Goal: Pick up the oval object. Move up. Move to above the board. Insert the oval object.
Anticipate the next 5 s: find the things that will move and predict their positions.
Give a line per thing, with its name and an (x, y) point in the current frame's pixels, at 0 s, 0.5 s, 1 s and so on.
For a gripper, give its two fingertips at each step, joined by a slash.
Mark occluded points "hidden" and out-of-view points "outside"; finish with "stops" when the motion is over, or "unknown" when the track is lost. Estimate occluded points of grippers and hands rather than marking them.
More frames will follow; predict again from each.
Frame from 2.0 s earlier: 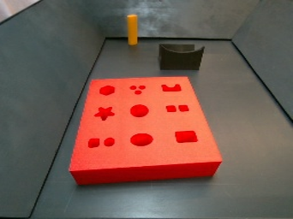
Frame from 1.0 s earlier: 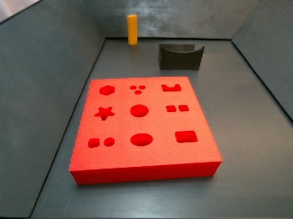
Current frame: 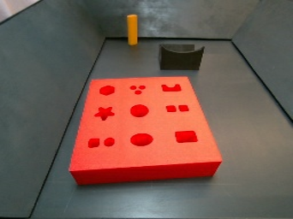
yellow oval peg: (132, 30) (132, 30) (132, 30) (132, 30) (132, 30) (132, 30) (132, 30) (133, 29) (134, 24) (135, 19) (135, 11)
gripper: outside outside (149, 8)/(133, 2) (147, 18)/(134, 10) (145, 24)/(133, 15) (142, 22)/(131, 16) (137, 25)/(132, 22) (138, 24)/(133, 21) (139, 23)/(134, 20) (140, 12)/(134, 9) (140, 1)/outside

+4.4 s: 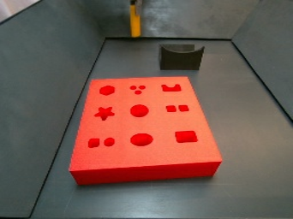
yellow oval peg: (135, 21) (135, 12) (134, 4) hidden hidden hidden hidden (147, 0) (147, 4) (149, 21) (148, 46)
gripper: (140, 15)/(134, 12) (140, 3)/(134, 1) outside outside outside outside outside outside outside outside (158, 33)/(135, 36)

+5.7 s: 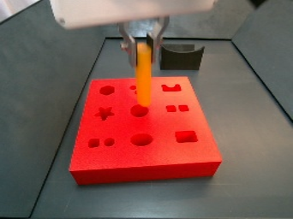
yellow oval peg: (144, 75) (142, 80) (140, 84) (139, 89) (139, 89) (139, 88) (138, 88) (141, 86) (145, 84) (145, 83) (142, 85)
gripper: (155, 62)/(133, 66) (153, 69)/(131, 73) (151, 72)/(130, 76) (149, 76)/(129, 80) (149, 76)/(129, 79) (149, 76)/(129, 79) (150, 76)/(129, 79) (149, 77)/(128, 78) (160, 71)/(138, 72) (158, 71)/(137, 73) (155, 74)/(134, 75)

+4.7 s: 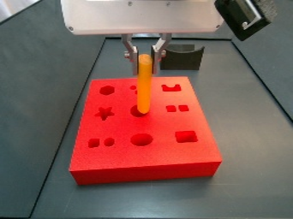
yellow oval peg: (144, 84) (141, 85) (139, 87) (141, 88) (141, 88) (141, 88) (143, 88) (144, 85) (143, 80) (142, 76) (140, 81)
gripper: (157, 72)/(135, 73) (154, 75)/(133, 77) (151, 76)/(129, 77) (154, 77)/(133, 78) (154, 77)/(133, 78) (154, 77)/(132, 78) (156, 76)/(134, 77) (156, 75)/(135, 75) (157, 62)/(134, 61) (156, 64)/(133, 62) (154, 70)/(132, 68)

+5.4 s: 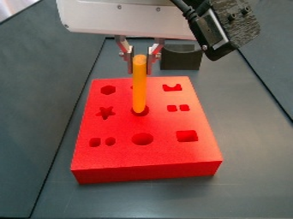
yellow oval peg: (139, 84) (139, 84) (144, 85) (148, 86) (148, 86) (146, 87) (144, 87) (142, 87) (142, 90) (144, 94) (146, 98)
red board with shaped holes: (145, 126) (145, 126) (145, 126) (145, 126) (145, 126) (145, 126) (145, 126) (145, 126) (146, 125) (147, 123) (149, 121)
gripper: (152, 73)/(131, 72) (152, 73)/(131, 72) (156, 73)/(134, 72) (161, 75)/(139, 74) (161, 75)/(139, 74) (160, 75)/(138, 74) (157, 76)/(136, 75) (155, 76)/(134, 75) (152, 83)/(131, 81) (150, 96)/(130, 95) (154, 96)/(136, 95)

